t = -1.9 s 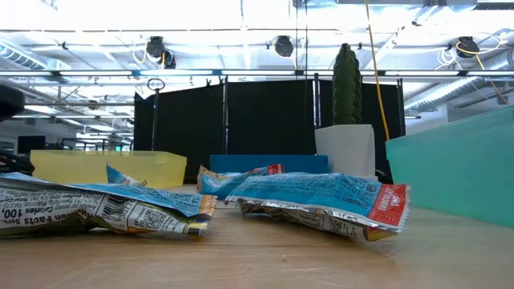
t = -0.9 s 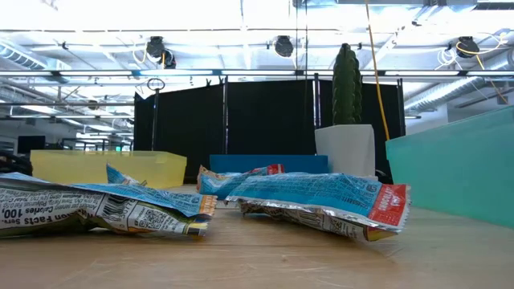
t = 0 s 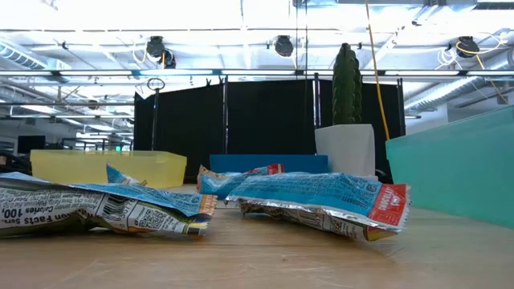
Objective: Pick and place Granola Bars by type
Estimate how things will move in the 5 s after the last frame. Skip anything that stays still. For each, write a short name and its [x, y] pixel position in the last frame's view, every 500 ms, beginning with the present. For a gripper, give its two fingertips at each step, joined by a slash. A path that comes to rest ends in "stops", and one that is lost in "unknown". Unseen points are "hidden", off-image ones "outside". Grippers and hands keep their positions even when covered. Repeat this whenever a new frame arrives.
robot's right gripper: outside outside outside outside outside outside outside outside outside outside [413, 11]/[414, 11]

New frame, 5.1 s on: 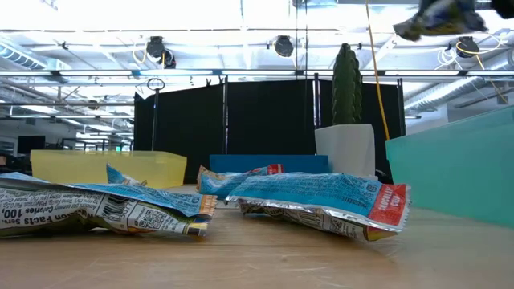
dark blue granola bar: [442, 19] [484, 71] [504, 120] hidden hidden hidden hidden hidden hidden hidden hidden
robot's right gripper: [425, 21]/[426, 21] [500, 71]/[501, 71] outside outside outside outside outside [504, 53]/outside outside outside outside/[430, 21]

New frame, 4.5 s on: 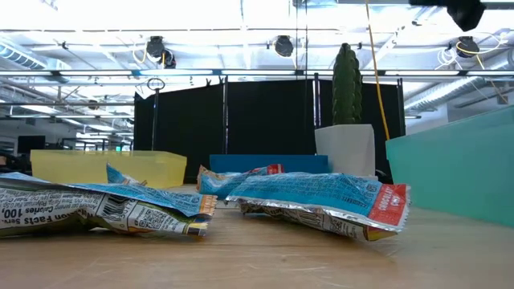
robot's left gripper: outside outside outside outside outside outside outside [300, 80]/[300, 85] [302, 130]/[284, 148] [307, 157]/[280, 175] [312, 174]/[287, 194]
robot's right gripper: outside outside/[430, 21] [448, 42]/[431, 60] [446, 66]/[429, 81] [453, 78]/[434, 91] [423, 100]/[412, 106] [402, 122]/[398, 125] [398, 124]/[395, 127] [397, 122]/[394, 125] [395, 118]/[393, 121] [395, 117]/[392, 120]

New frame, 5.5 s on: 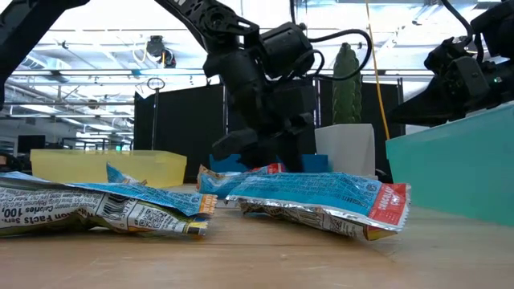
light blue granola bar: hidden hidden hidden [248, 38] [228, 38] [232, 62] [239, 109] [235, 136] [235, 154] [230, 157] hidden
robot's left gripper: [302, 182]/[286, 193] [292, 188]/[291, 189] [276, 105]/[276, 105] [245, 42]/[245, 42] [221, 35]/[222, 36] [237, 60]/[238, 59] [245, 109]/[246, 109] [241, 138]/[241, 138] [240, 154]/[241, 154] [234, 160]/[234, 160] [232, 167]/[233, 167]

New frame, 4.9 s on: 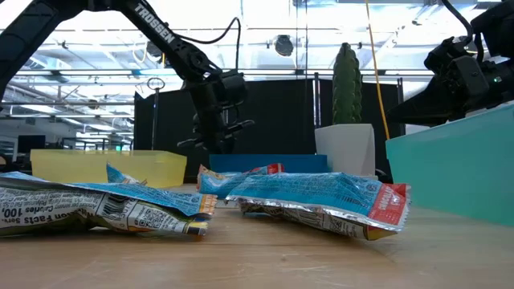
robot's left gripper: [229, 169]/[230, 168] [243, 160]/[250, 156] [255, 151]/[266, 141] [279, 116]/[291, 98] [260, 53]/[262, 38] [200, 63]/[180, 57] [156, 91]/[122, 86] [135, 138]/[97, 137] [138, 166]/[100, 167] [137, 184]/[101, 185] [135, 184]/[109, 185]

